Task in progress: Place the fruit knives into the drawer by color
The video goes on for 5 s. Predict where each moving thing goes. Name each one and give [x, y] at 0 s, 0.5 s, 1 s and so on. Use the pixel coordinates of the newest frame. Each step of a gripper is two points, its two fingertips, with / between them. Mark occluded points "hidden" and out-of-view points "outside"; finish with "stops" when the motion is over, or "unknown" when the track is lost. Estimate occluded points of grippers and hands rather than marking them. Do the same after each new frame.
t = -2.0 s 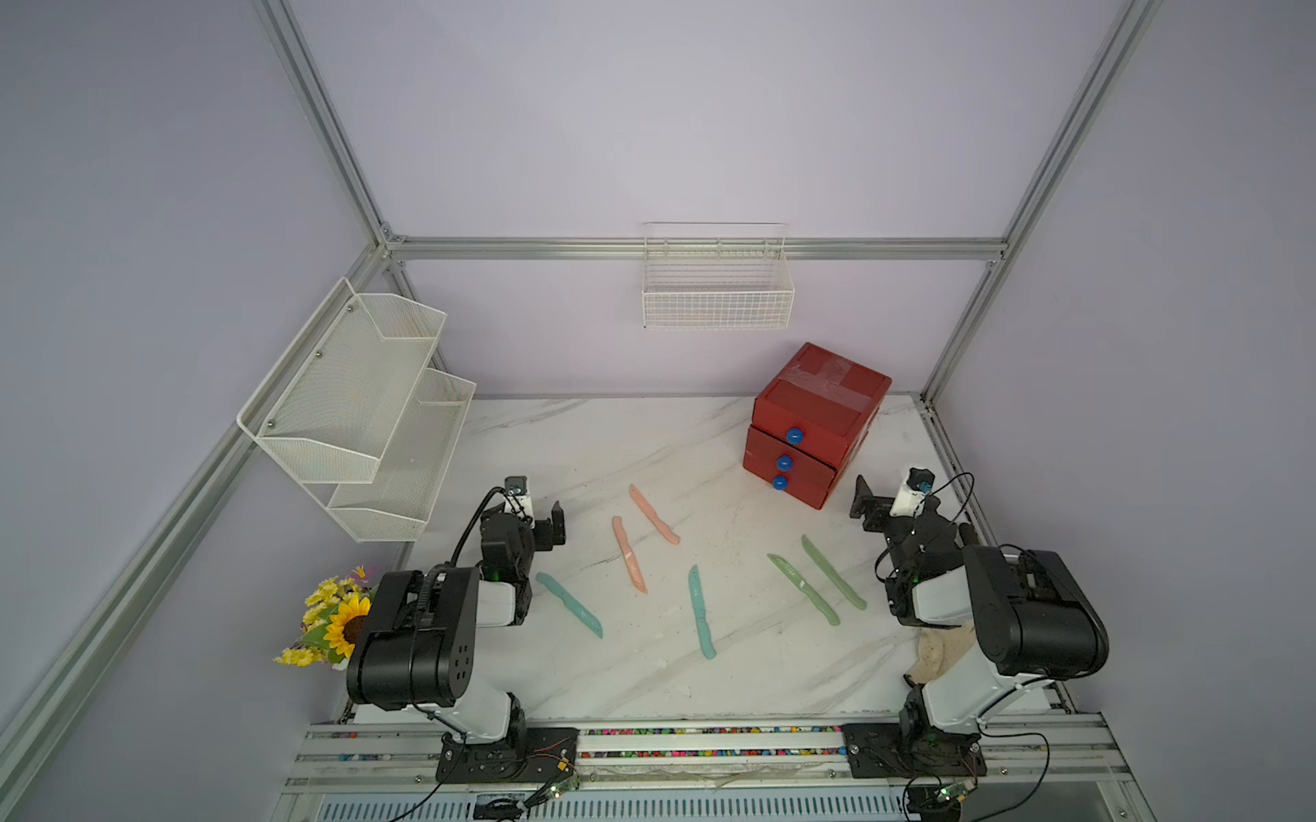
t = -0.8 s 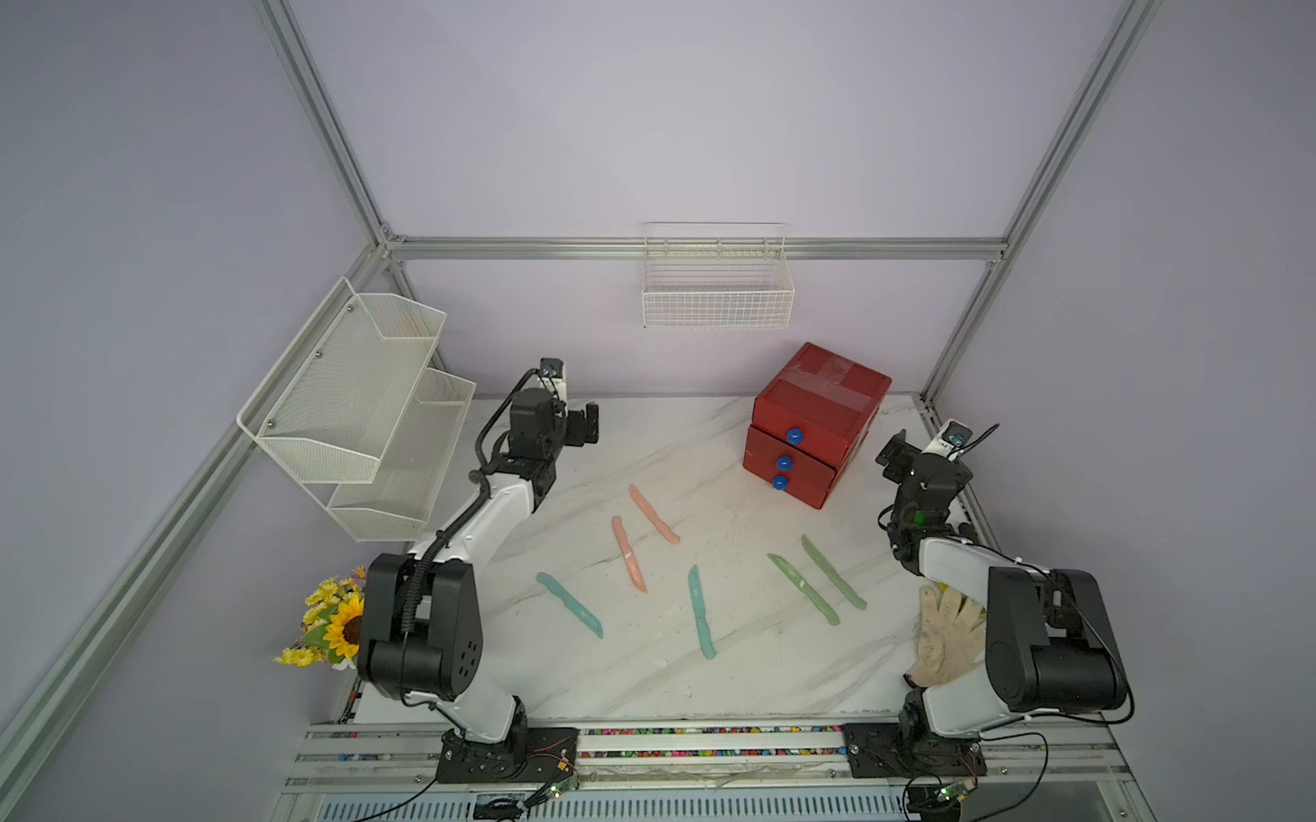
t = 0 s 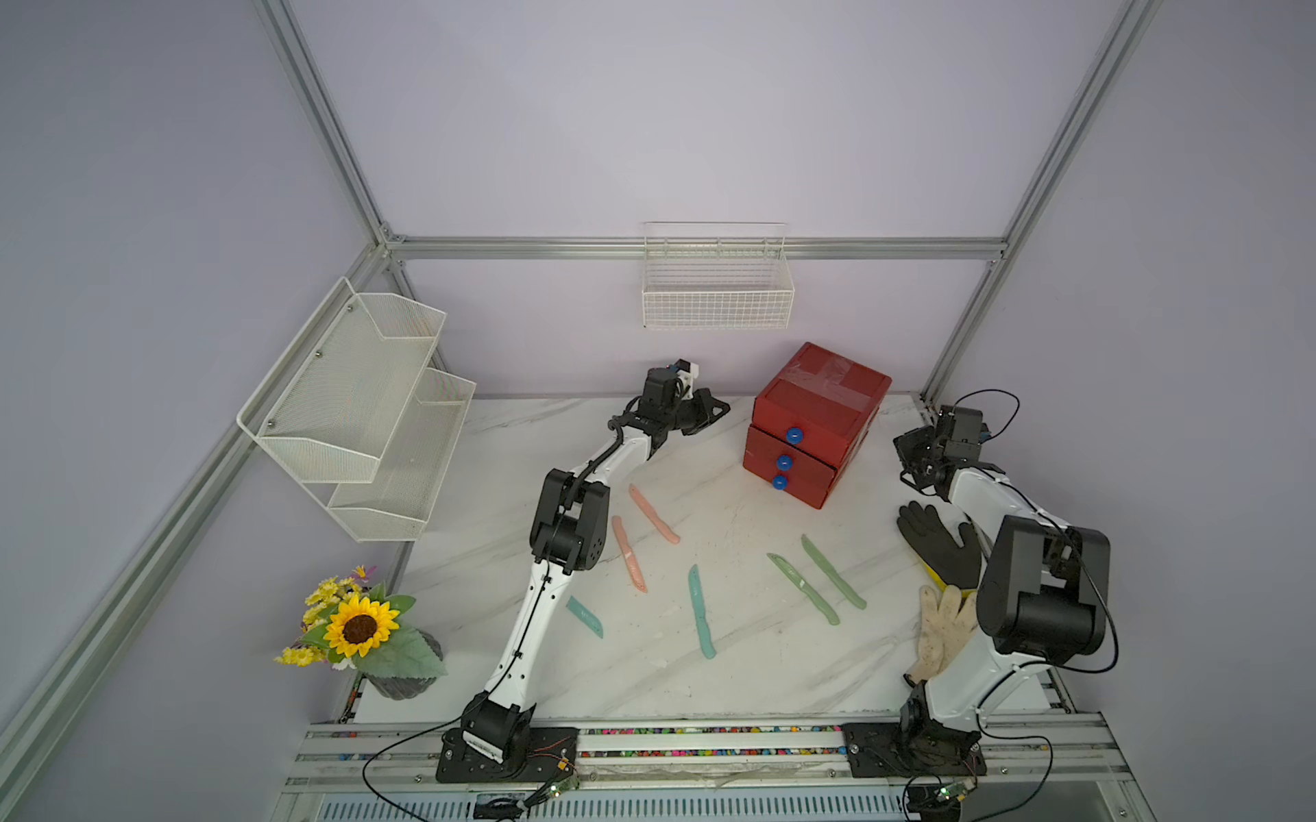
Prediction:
red drawer cabinet with blue knobs: [816, 423] [777, 425] [718, 428] [660, 431] [642, 435] stops
robot's left gripper: [730, 406]/[730, 405] [745, 403]/[746, 402] [712, 415]/[712, 415] [624, 436]/[625, 436] [589, 457]/[590, 456] [585, 394]/[586, 393] [670, 416]/[671, 416] stops
robot's right gripper: [904, 446]/[905, 448] [862, 420]/[862, 421] [803, 396]/[803, 397] [702, 406]/[702, 407] [694, 408]/[694, 409] [743, 431]/[743, 432] [702, 463]/[703, 465] [690, 451]/[691, 452] [701, 426]/[699, 452] [681, 433]/[679, 456] [672, 437]/[671, 447]

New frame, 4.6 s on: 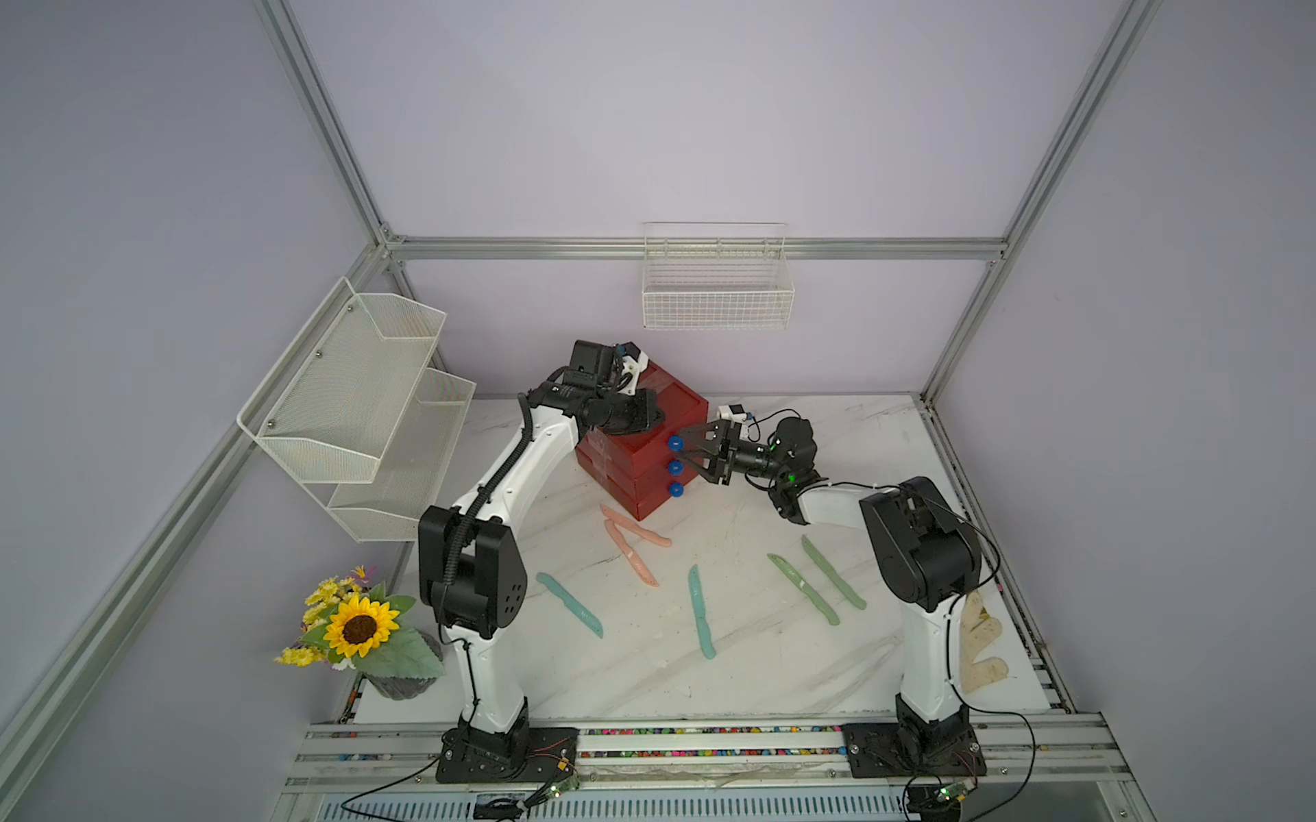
green fruit knife: [833, 571] [833, 571] [833, 571] [833, 571] [830, 570] [824, 569] [819, 567] [813, 537] [806, 504] [794, 489] [792, 491]
green fruit knife: [804, 588] [804, 588] [804, 588] [804, 588] [797, 590] [786, 594] [775, 598] [767, 599] stops
robot's left gripper: [664, 417]/[665, 416] [666, 416]/[667, 416] [655, 412]/[657, 412] [653, 408]/[655, 408] [637, 404]/[680, 396] [640, 457]/[689, 456] stops
robot's right gripper: [679, 433]/[677, 455] [672, 436]/[671, 448] [692, 467]/[692, 478] [713, 448]/[710, 482] [775, 464]/[806, 487] [811, 555]/[853, 565] [815, 551]/[825, 552] [799, 485]/[809, 485] [793, 485]/[812, 487] [782, 498]/[796, 500] [781, 501]/[794, 503]

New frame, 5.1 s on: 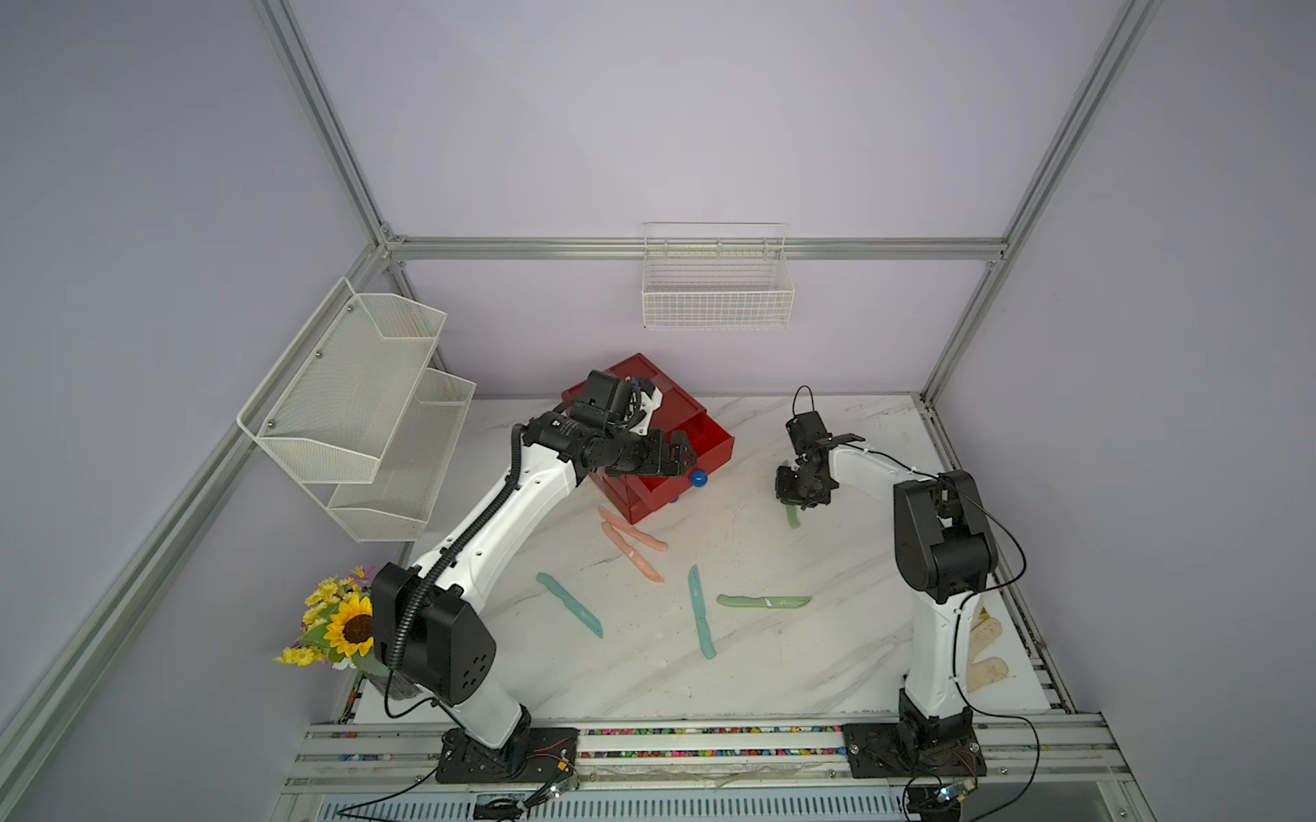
green fruit knife: [792, 491] [792, 493] [798, 524] [783, 496] [768, 467] [747, 444] [717, 429] [708, 435] [689, 444] [646, 462] [646, 462]
robot's left gripper: [648, 460]/[696, 458] [649, 459]/[696, 458] [679, 447]/[726, 449] [745, 460]/[790, 464] [711, 372]/[755, 368] [694, 386]/[739, 382] [666, 374]/[711, 368] [654, 373]/[699, 366] [647, 387]/[690, 378] [642, 382]/[685, 373] [634, 404]/[678, 395]
robot's right gripper: [783, 503]/[793, 504] [785, 504]/[793, 505] [794, 532]/[802, 533] [802, 524]/[811, 525] [785, 478]/[792, 481] [740, 434]/[742, 443] [710, 418]/[711, 427] [708, 430]/[709, 440] [699, 415]/[701, 441] [695, 389]/[697, 422] [733, 475]/[762, 496]

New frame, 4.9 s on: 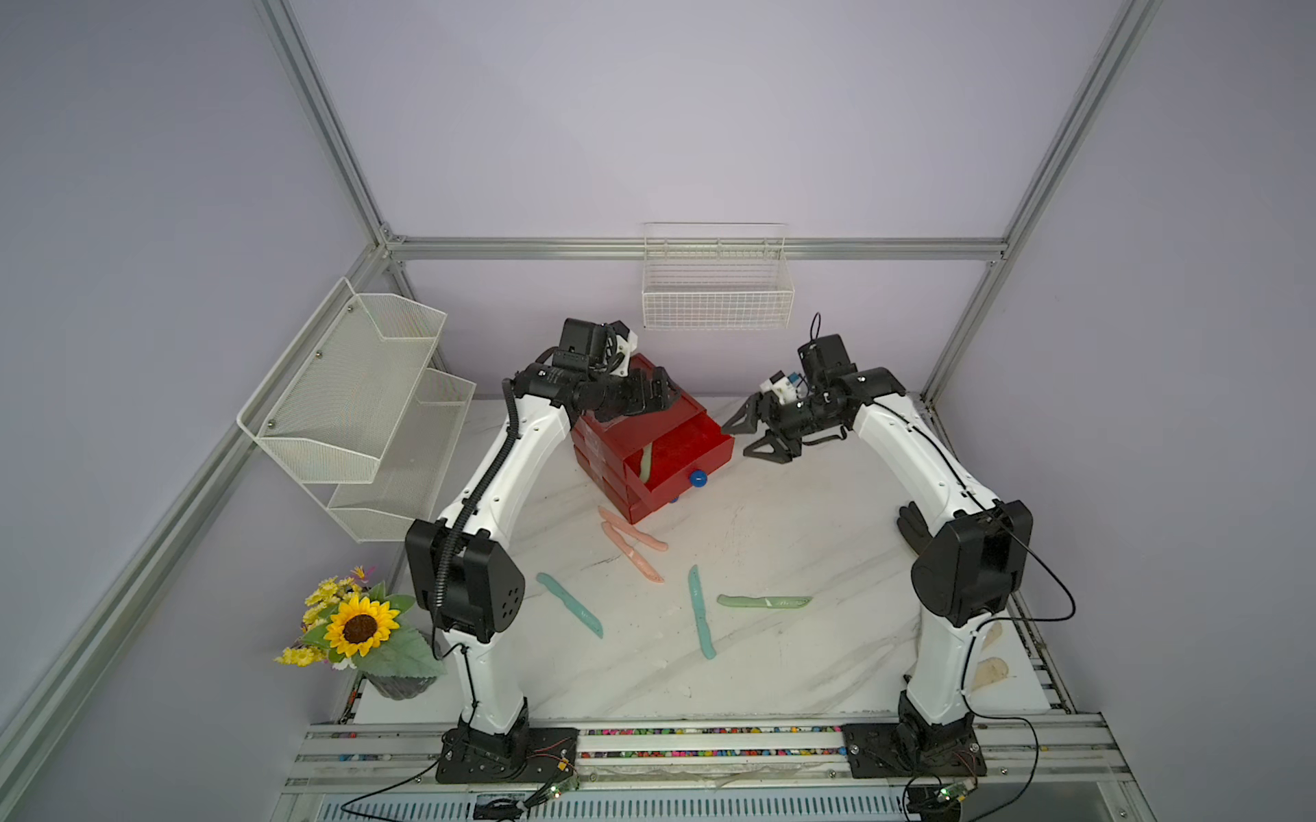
green fruit knife: [763, 602] [763, 602] [763, 602] [753, 595] [744, 592] [743, 594] [746, 590] [757, 568] [762, 558] [760, 566] [762, 571]
robot's left gripper: [636, 402]/[679, 392] [634, 406]/[683, 401] [630, 442]/[683, 441] [583, 502]/[640, 498] [591, 498]/[646, 491] [583, 522]/[637, 514] [582, 526]/[636, 518] [584, 528]/[638, 519] [589, 525]/[642, 517] [588, 531]/[641, 523] [623, 528]/[677, 528]
robot's right gripper: [721, 430]/[742, 453] [766, 572]/[803, 608] [766, 575]/[787, 618] [748, 555]/[766, 595] [745, 546]/[772, 572] [720, 593]/[759, 585] [741, 596]/[764, 589] [753, 588]/[761, 587] [746, 567]/[762, 565] [749, 567]/[758, 566] [762, 582]/[771, 582]

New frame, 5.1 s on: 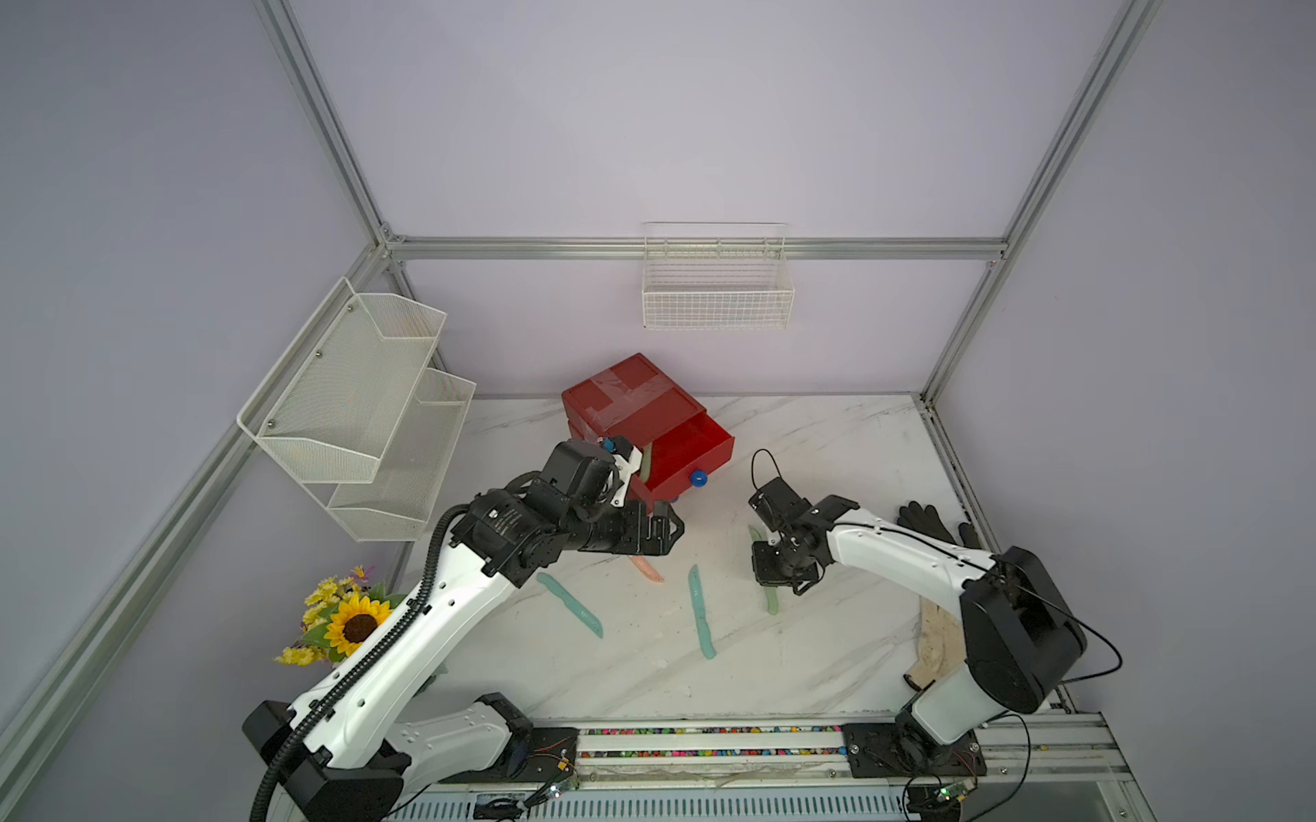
green fruit knife: [765, 569] [763, 522] [744, 516] [744, 510] [721, 492] [696, 458] [674, 444] [679, 458] [677, 466] hidden hidden
robot's left gripper: [629, 527]/[683, 528] [682, 504]/[735, 506] [706, 486]/[758, 488] [725, 472]/[759, 472] [752, 458]/[754, 458] [716, 387]/[719, 388] [700, 403]/[702, 404] [666, 369]/[714, 389] [649, 403]/[650, 403] [650, 417]/[651, 417] [650, 417]/[651, 417]
robot's right gripper: [763, 577]/[772, 577] [758, 534]/[767, 535] [737, 522]/[746, 523] [738, 516]/[746, 518] [724, 501]/[748, 507] [761, 510]/[800, 532] [752, 516]/[792, 538] [753, 499]/[776, 516] [730, 487]/[731, 488] [706, 455]/[707, 456] [681, 433]/[682, 434]

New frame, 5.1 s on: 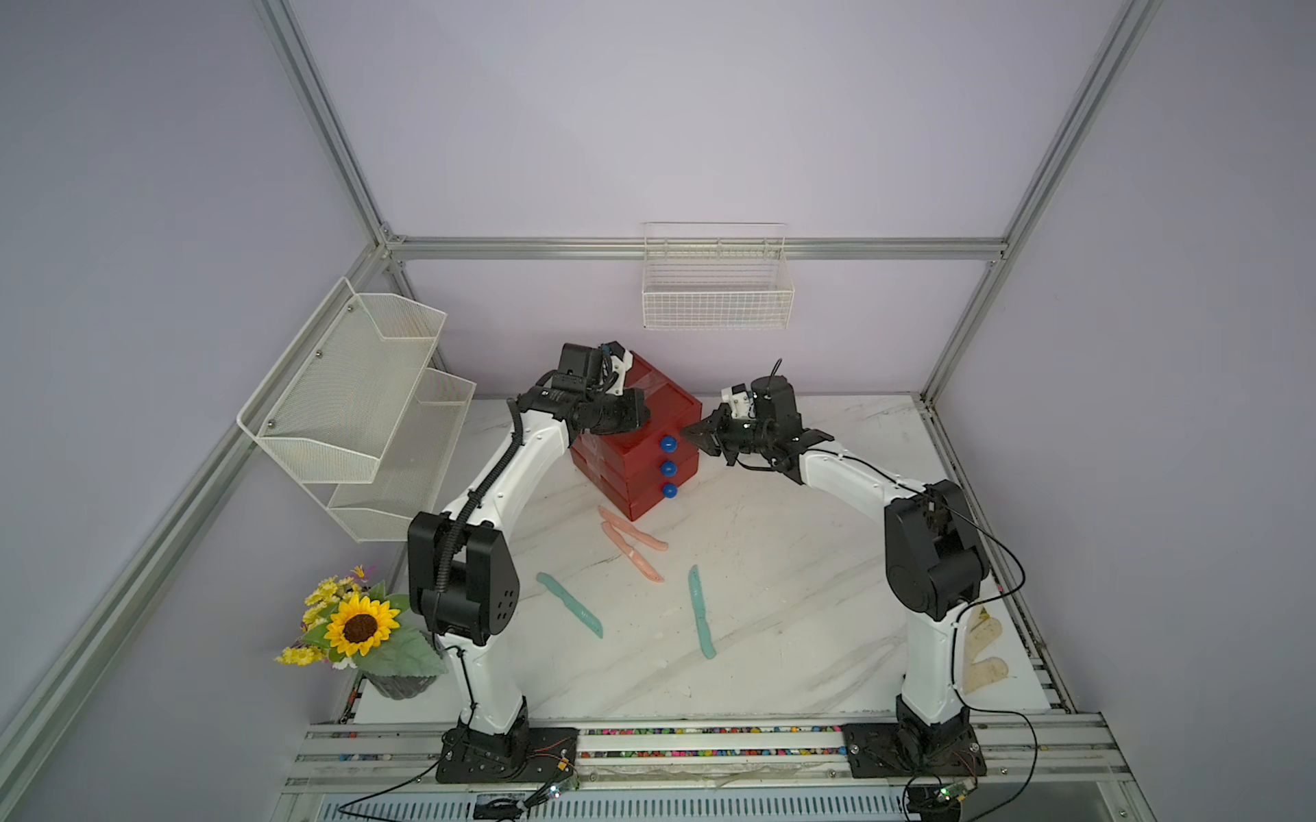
teal fruit knife: [701, 612] [701, 612] [701, 612] [703, 612] [714, 612] [725, 612] [735, 609] [734, 590] [718, 580] [729, 600] [734, 619]
robot's left gripper: [650, 416]/[651, 416] [629, 418]/[658, 415] [558, 514]/[614, 513] [545, 543]/[601, 543] [546, 547]/[602, 544] [589, 577]/[639, 571] [647, 572]/[693, 565] [684, 549]/[728, 541] [703, 539]/[738, 534] [681, 505]/[725, 497] [665, 432]/[715, 428]
robot's right gripper: [679, 432]/[680, 433] [682, 452]/[686, 454] [661, 606]/[705, 607] [674, 624]/[705, 622] [694, 626]/[705, 624] [719, 637]/[730, 636] [731, 616]/[743, 615] [729, 598]/[740, 597] [709, 579]/[719, 579] [723, 592]/[733, 592] [733, 621]/[743, 622]

